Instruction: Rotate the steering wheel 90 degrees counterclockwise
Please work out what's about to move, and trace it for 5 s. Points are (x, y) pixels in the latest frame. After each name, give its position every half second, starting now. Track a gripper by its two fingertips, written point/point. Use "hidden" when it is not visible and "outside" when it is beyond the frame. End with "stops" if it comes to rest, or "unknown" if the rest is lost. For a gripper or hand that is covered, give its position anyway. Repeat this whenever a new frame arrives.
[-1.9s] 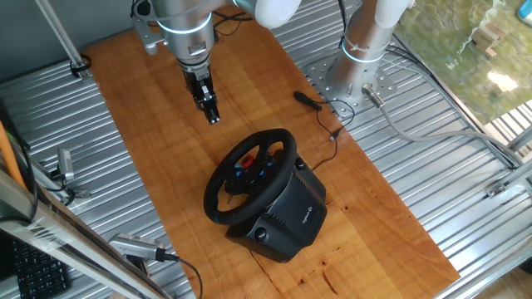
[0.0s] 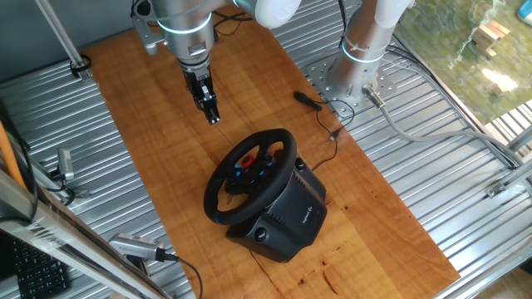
gripper: (211, 120)/(197, 93) (212, 120)/(197, 93) (208, 115)/(201, 103) (205, 110)/(204, 109) (205, 109)/(205, 109) (205, 109)/(205, 109) (205, 109)/(205, 109) (202, 110)/(202, 110) (199, 127)/(199, 127) (216, 149)/(216, 149) (226, 163)/(226, 163)

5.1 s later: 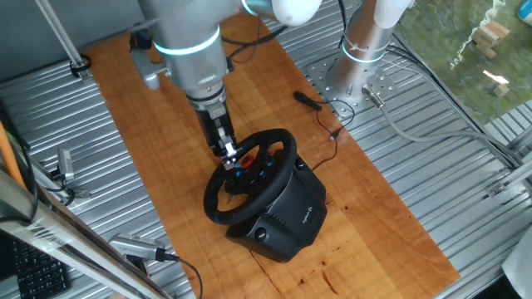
gripper: (229, 163)/(229, 163) (240, 173)/(240, 173) (243, 179)/(243, 179) (246, 186)/(246, 186) stops

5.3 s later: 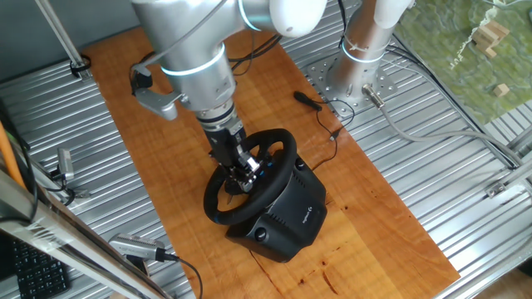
gripper: (246, 185)/(246, 185) (247, 184)/(247, 184) (255, 180)/(255, 180) (255, 181)/(255, 181) (256, 182)/(256, 182) (259, 182)/(259, 182) (259, 182)/(259, 182) (258, 185)/(258, 185) (258, 185)/(258, 185) (259, 184)/(259, 184) (263, 182)/(263, 182)

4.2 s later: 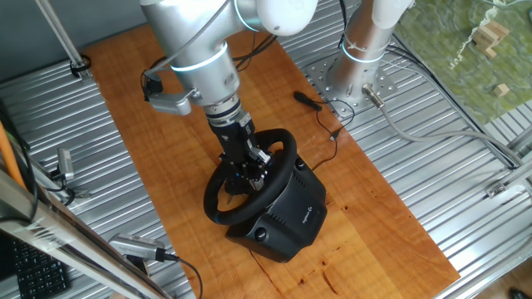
gripper: (258, 185)/(258, 185) (260, 184)/(260, 184) (263, 182)/(263, 182) (263, 182)/(263, 182) (263, 184)/(263, 184) (266, 183)/(266, 183) (268, 182)/(268, 182) (272, 180)/(272, 180) (274, 178)/(274, 178) stops

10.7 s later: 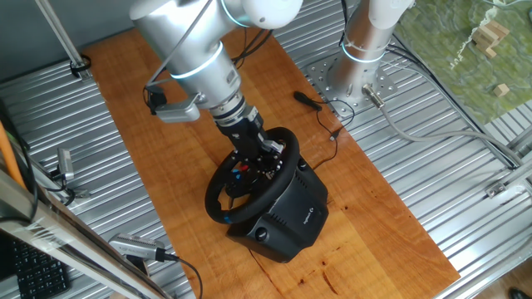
gripper: (275, 177)/(275, 177) (275, 177)/(275, 177) (275, 176)/(275, 176) (275, 177)/(275, 177) (275, 175)/(275, 175) (274, 171)/(274, 171) (275, 170)/(275, 170) (276, 168)/(276, 168) (275, 161)/(275, 161) (276, 159)/(276, 159) (277, 154)/(277, 154)

